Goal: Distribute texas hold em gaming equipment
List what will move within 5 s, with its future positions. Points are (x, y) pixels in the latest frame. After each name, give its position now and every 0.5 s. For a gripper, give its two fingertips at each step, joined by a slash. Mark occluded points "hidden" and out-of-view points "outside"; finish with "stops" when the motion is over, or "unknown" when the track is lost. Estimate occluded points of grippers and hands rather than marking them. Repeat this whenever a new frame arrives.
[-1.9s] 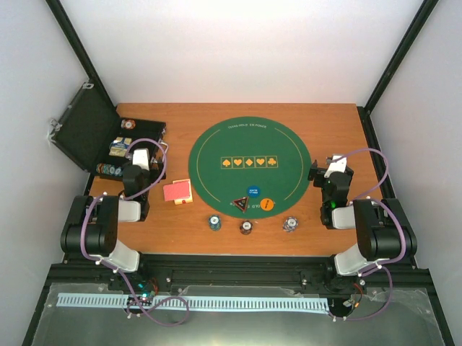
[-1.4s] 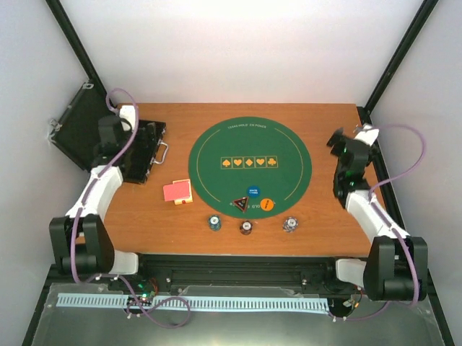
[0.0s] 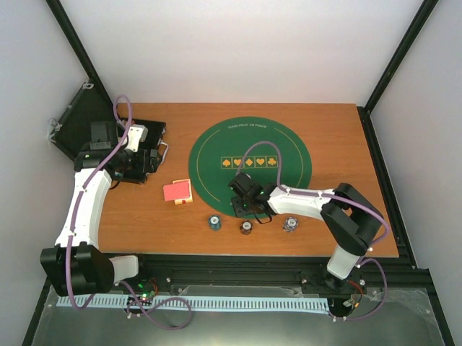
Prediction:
robot's left gripper: (136, 154)/(161, 158) (138, 154)/(163, 158) (140, 157)/(164, 162) (139, 161)/(164, 166) (138, 163)/(163, 168) (139, 163)/(164, 168) stops
robot's right gripper: (235, 207)/(247, 203) (235, 207)/(245, 204) (225, 195)/(234, 192) (209, 173)/(217, 170) (204, 170)/(218, 166) (240, 189)/(255, 186) (246, 197)/(257, 195) (251, 196)/(260, 194) (254, 195)/(261, 194) (251, 168)/(257, 168) (249, 143)/(256, 143)

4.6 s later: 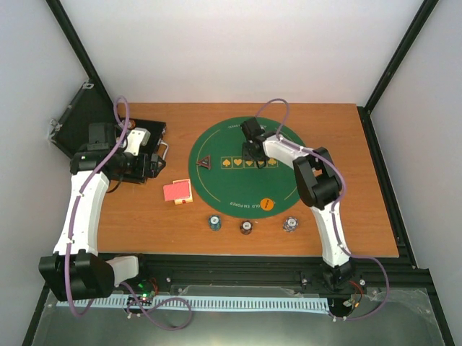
orange big blind button: (267, 204) (267, 204) (267, 204) hidden hidden hidden hidden hidden hidden (278, 197) (278, 197)
robot's left gripper: (140, 159)/(165, 164) (141, 159)/(164, 165) (143, 161)/(166, 168) (143, 163)/(166, 171) (143, 166)/(166, 176) (143, 165)/(166, 176) (143, 168)/(165, 177) (139, 170)/(163, 177) stops
robot's right gripper: (250, 156)/(256, 156) (248, 145)/(259, 145) (247, 187)/(260, 184) (257, 203)/(269, 201) (260, 204)/(270, 202) (279, 204)/(288, 203) (246, 195)/(265, 190) (200, 221)/(223, 207) (207, 224)/(222, 213) (207, 224)/(219, 216) (208, 223)/(218, 217)

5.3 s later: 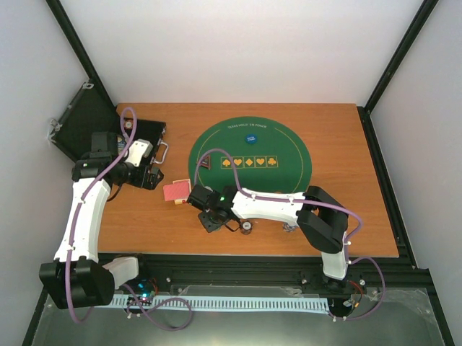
robot's right gripper: (208, 222)/(217, 216) (206, 196)/(215, 191) (213, 174)/(222, 171) (211, 175)/(219, 172) (208, 176)/(222, 171) (204, 183)/(225, 174) (202, 220)/(221, 208) (205, 222)/(220, 213) (207, 223)/(219, 216) (208, 222)/(217, 216) (207, 216)/(217, 210)

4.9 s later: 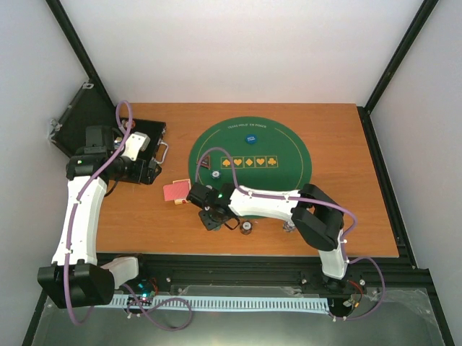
robot's right gripper: (208, 221)/(218, 216) (224, 171)/(234, 168) (259, 142)/(268, 142) (256, 141)/(265, 140) (254, 144)/(268, 143) (231, 159)/(252, 153) (203, 219)/(223, 207) (205, 224)/(219, 215) (207, 225)/(218, 218) (208, 224)/(217, 218) (214, 208)/(224, 203)

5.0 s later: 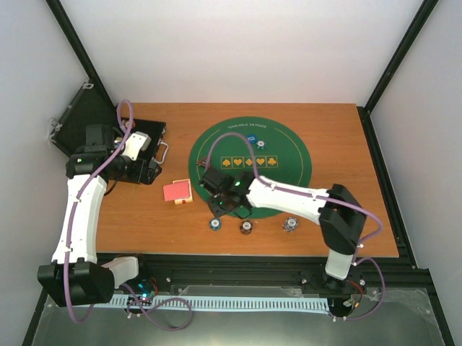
robot's right gripper: (215, 207)/(225, 202) (268, 184)/(279, 182) (263, 187)/(273, 186) (262, 188)/(271, 187) (260, 190)/(277, 187) (231, 200)/(254, 192) (239, 224)/(259, 217) (238, 228)/(254, 221) (240, 227)/(251, 223) (239, 219)/(250, 215) (242, 223)/(252, 219)

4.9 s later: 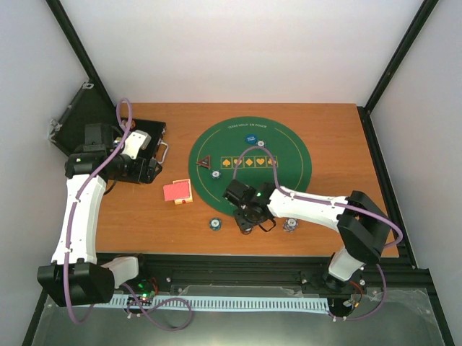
robot's right gripper: (242, 222)/(252, 218) (241, 224)/(251, 220) (241, 225)/(252, 220) (242, 225)/(253, 221) (236, 217)/(247, 212) (212, 186)/(222, 181) (208, 188)/(217, 184) (208, 190)/(224, 184) (229, 220)/(252, 210) (237, 228)/(256, 220) (238, 229)/(252, 223)

